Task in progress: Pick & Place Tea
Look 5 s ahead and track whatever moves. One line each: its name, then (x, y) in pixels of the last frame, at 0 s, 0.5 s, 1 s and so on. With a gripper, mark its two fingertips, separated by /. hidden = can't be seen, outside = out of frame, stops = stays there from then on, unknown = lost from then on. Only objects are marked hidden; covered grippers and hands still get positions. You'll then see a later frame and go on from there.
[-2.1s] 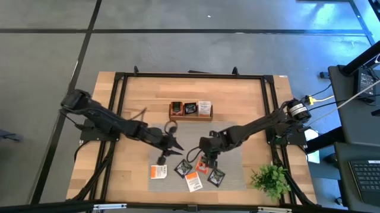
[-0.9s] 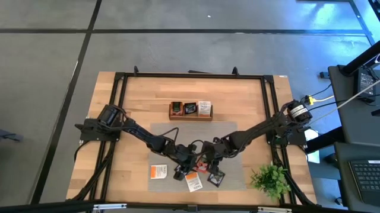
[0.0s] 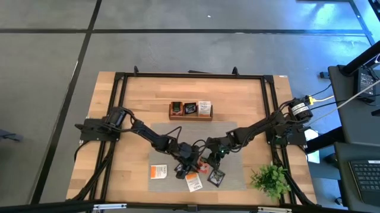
red tea packet: (202, 166) (202, 165) (202, 164) (203, 164) (203, 164) (203, 164) (203, 164) (203, 163) (202, 160) (200, 148) (195, 138)
robot's left gripper: (200, 169)/(199, 172) (200, 168)/(199, 171) (199, 169)/(198, 172) (198, 168)/(196, 171) (198, 168)/(196, 171) (198, 167)/(196, 170) (199, 167)/(197, 170) (199, 167)/(197, 170) (198, 164)/(196, 166) (193, 147)/(191, 151) (188, 133)/(188, 137)
robot's right gripper: (207, 162)/(209, 159) (207, 161)/(208, 158) (206, 160)/(207, 157) (206, 158)/(208, 156) (209, 158)/(211, 156) (209, 160)/(211, 158) (208, 161)/(210, 159) (209, 161)/(210, 160) (209, 159)/(209, 159) (208, 146)/(208, 146) (203, 137)/(203, 137)

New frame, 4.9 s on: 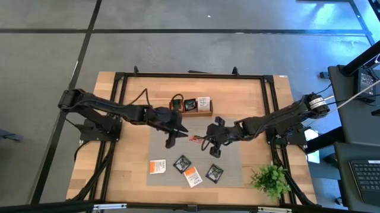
red tea packet: (196, 139) (192, 136) (191, 134) (191, 135) (190, 135) (188, 137) (187, 138) (185, 139) (185, 140) (181, 127) (178, 112)
robot's left gripper: (188, 132)/(188, 136) (188, 133)/(188, 136) (188, 133)/(187, 137) (188, 131)/(188, 135) (190, 133)/(189, 137) (186, 132)/(185, 136) (189, 135)/(188, 139) (188, 136)/(187, 140) (186, 139)/(186, 139) (181, 130)/(181, 130) (181, 109)/(181, 109)
robot's right gripper: (204, 138)/(204, 138) (199, 134)/(199, 134) (199, 135)/(199, 135) (200, 137)/(200, 137) (199, 136)/(199, 136) (197, 139)/(197, 139) (194, 138)/(194, 138) (191, 139)/(192, 139) (192, 139)/(192, 139) (199, 135)/(200, 132) (202, 134)/(203, 131)

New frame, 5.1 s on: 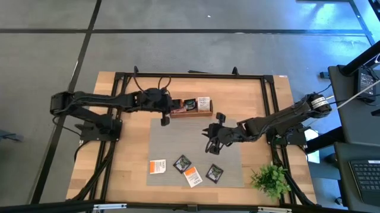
robot's left gripper: (179, 108)/(179, 108) (177, 108)/(177, 108) (176, 111)/(176, 111) (176, 109)/(176, 109) (175, 107)/(176, 108) (177, 100)/(178, 104) (178, 142)/(177, 146) (177, 162)/(175, 166) (178, 171)/(176, 175) (179, 170)/(177, 174) (179, 167)/(178, 172)
robot's right gripper: (202, 134)/(203, 131) (201, 134)/(201, 131) (200, 134)/(201, 131) (201, 134)/(201, 131) (201, 134)/(201, 131) (201, 134)/(202, 131) (197, 139)/(197, 136) (190, 152)/(190, 148) (188, 156)/(190, 150) (188, 158)/(191, 153) (189, 160)/(192, 155)

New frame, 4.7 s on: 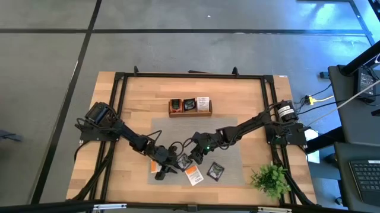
black tea packet: (183, 162) (184, 161) (184, 160) (185, 160) (185, 159) (185, 158) (185, 154) (187, 136) (188, 117) (189, 103) (190, 103)
robot's left gripper: (179, 168)/(177, 173) (179, 167)/(178, 171) (180, 166)/(179, 170) (181, 164)/(180, 168) (181, 164)/(180, 168) (180, 165)/(179, 169) (177, 171)/(175, 175) (171, 169)/(168, 173) (169, 165)/(166, 169) (170, 159)/(168, 163) (170, 158)/(168, 163)
robot's right gripper: (188, 158)/(191, 153) (189, 160)/(192, 156) (189, 162)/(192, 158) (188, 162)/(191, 158) (188, 161)/(191, 158) (189, 159)/(190, 158) (188, 158)/(188, 158) (192, 133)/(192, 133) (196, 103)/(196, 103) stops

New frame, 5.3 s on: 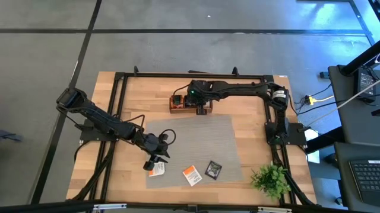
robot's left gripper: (170, 158)/(168, 163) (169, 158)/(168, 163) (170, 157)/(169, 161) (183, 156)/(181, 161) (202, 172)/(200, 176) (208, 178)/(206, 182) (210, 174)/(208, 178) stops
robot's right gripper: (196, 100)/(196, 99) (194, 100)/(194, 97) (195, 113)/(196, 110) (205, 148)/(205, 145) (214, 163)/(215, 161) (217, 166)/(218, 164) (218, 167)/(220, 163) (217, 169)/(220, 164) (218, 169)/(222, 164) (218, 171)/(223, 167) (218, 171)/(222, 168)

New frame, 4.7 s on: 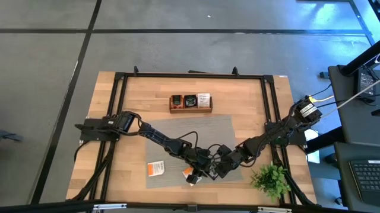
black tea packet: (213, 170) (213, 169) (213, 169) (213, 169) (208, 157) (203, 146) (192, 140) (189, 140) (187, 140) (184, 139) (182, 138)
robot's left gripper: (207, 173)/(205, 177) (207, 173)/(205, 177) (207, 173)/(205, 177) (207, 173)/(205, 177) (200, 163)/(198, 167) (184, 142)/(183, 147) (183, 138)/(182, 143) (181, 136)/(180, 141) stops
robot's right gripper: (218, 172)/(223, 168) (218, 172)/(221, 168) (218, 172)/(220, 170) (220, 170)/(220, 170) (221, 165)/(221, 164) (209, 145)/(209, 145) (196, 141)/(196, 141) (187, 137)/(187, 137) (185, 139)/(185, 138) stops

